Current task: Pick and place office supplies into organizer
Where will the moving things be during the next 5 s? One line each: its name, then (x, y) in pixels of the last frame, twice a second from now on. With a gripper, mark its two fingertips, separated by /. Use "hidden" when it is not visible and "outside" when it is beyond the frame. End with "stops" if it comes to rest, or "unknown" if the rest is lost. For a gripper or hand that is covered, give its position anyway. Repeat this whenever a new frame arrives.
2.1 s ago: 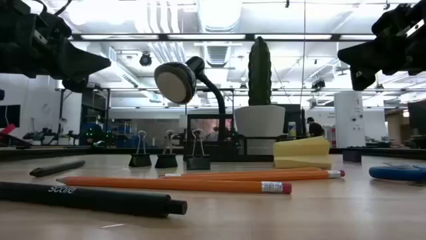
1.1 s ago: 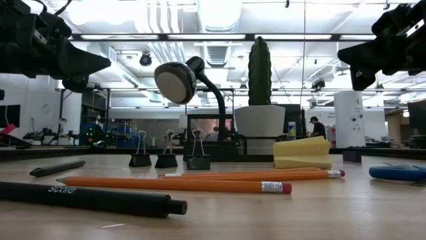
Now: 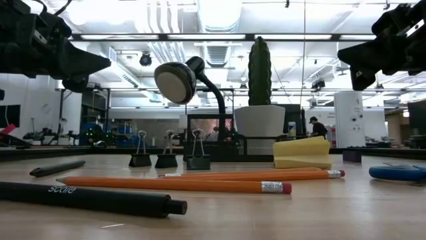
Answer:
robot's left gripper: (109, 70)/(109, 70) (109, 70)/(109, 70) (109, 70)/(109, 70) (109, 70)/(109, 70) (110, 68)/(110, 68) (111, 55)/(111, 55) (113, 40)/(113, 40) (122, 34)/(119, 21) (124, 6)/outside (139, 5)/outside (151, 9)/outside
robot's right gripper: (337, 56)/(337, 56) (337, 56)/(337, 56) (337, 56)/(337, 56) (337, 56)/(337, 56) (337, 55)/(337, 55) (330, 59)/(330, 59) (326, 55)/(326, 55) (319, 30)/(319, 41) (303, 23)/(306, 36) (295, 28)/(299, 40) (289, 32)/(294, 43)

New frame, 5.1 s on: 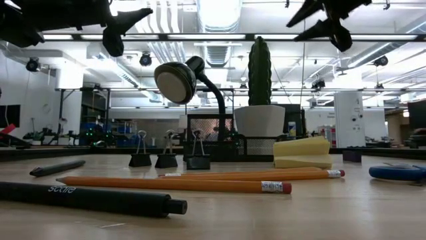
robot's right gripper: (286, 29)/(291, 40) (294, 41)/(303, 48) (300, 53)/(311, 58) (319, 66)/(331, 70) (345, 105)/(359, 106) (340, 130)/(354, 132) (337, 133)/(355, 134) (339, 147)/(356, 149) (339, 157)/(357, 160) (336, 160)/(354, 162) (339, 161)/(352, 162)

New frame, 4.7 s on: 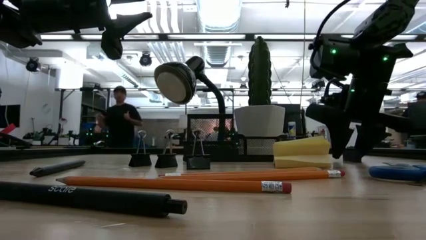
small dark purple box: (352, 156) (352, 156) (351, 156) (343, 151) (319, 129) (289, 97) (255, 68) (236, 41) (224, 57) (213, 83) (203, 108)
robot's left gripper: (150, 12)/outside (150, 12)/outside (150, 12)/outside (150, 13)/outside (150, 13)/outside (150, 15)/(148, 1) (150, 15)/(148, 1) (150, 15)/(148, 1) (150, 16)/(148, 2) (150, 19)/(148, 5) (150, 21)/(149, 7)
robot's right gripper: (336, 161)/(353, 162) (340, 162)/(351, 162) (345, 162)/(347, 162) (343, 161)/(344, 161) (311, 134)/(311, 134) (281, 101)/(282, 101) (244, 69)/(245, 69) (228, 43)/(228, 43) (201, 63)/(201, 63) (198, 90)/(198, 91) (196, 112)/(196, 112)

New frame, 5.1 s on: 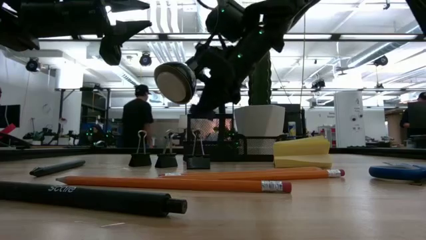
small dark purple box: (202, 112) (213, 127) (215, 132) (215, 133) (216, 134) hidden hidden hidden hidden hidden hidden
robot's left gripper: (150, 21)/(149, 7) (151, 24)/(150, 10) (152, 26)/(151, 13) stops
robot's right gripper: (197, 115)/(197, 115) (209, 133)/(209, 133) (210, 135)/(210, 135) (210, 135)/(210, 135) (211, 136)/(211, 135) (209, 134)/(210, 134) (207, 116)/(209, 116) (237, 92)/(238, 94) (273, 95)/(267, 98) (309, 131)/(297, 130) (305, 153)/(296, 147)

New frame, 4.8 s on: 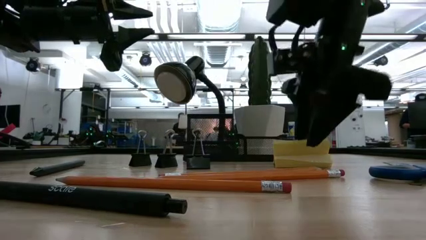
yellow sticky note pad: (302, 154) (302, 155) (302, 155) (303, 154) (303, 152) (289, 132) (274, 119) (263, 116) (255, 115) (254, 123) (254, 137)
robot's right gripper: (307, 149)/(298, 143) (299, 158)/(291, 151) (309, 167)/(298, 159) (312, 171)/(305, 167) (308, 168)/(308, 168) (290, 133)/(290, 133) (272, 118)/(272, 118) (260, 117)/(260, 117) (255, 117)/(255, 117) (257, 124)/(257, 124) (256, 141)/(256, 141)

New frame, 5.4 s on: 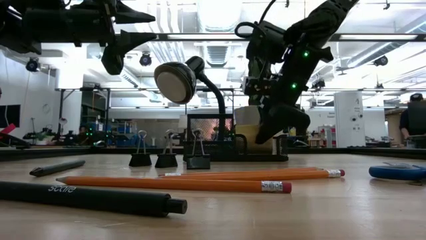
yellow sticky note pad: (254, 139) (257, 142) (258, 143) (260, 145) stops
robot's left gripper: (155, 33)/(155, 20) (155, 33)/(155, 20) (155, 33)/(155, 20) (155, 33)/(154, 20) (155, 33)/(154, 20) (155, 33)/(154, 20) (155, 33)/(155, 20) (155, 34)/(155, 20) (155, 35)/(155, 21) (158, 19)/(156, 5) (167, 41)/(169, 26)
robot's right gripper: (256, 143)/(256, 143) (261, 148)/(261, 147) (261, 148)/(261, 147) (263, 149)/(260, 144) (261, 141)/(259, 137) (251, 118)/(250, 116) (236, 93)/(237, 94) (222, 14)/(225, 22) outside (312, 23)/(312, 28) (312, 23)/(312, 28)

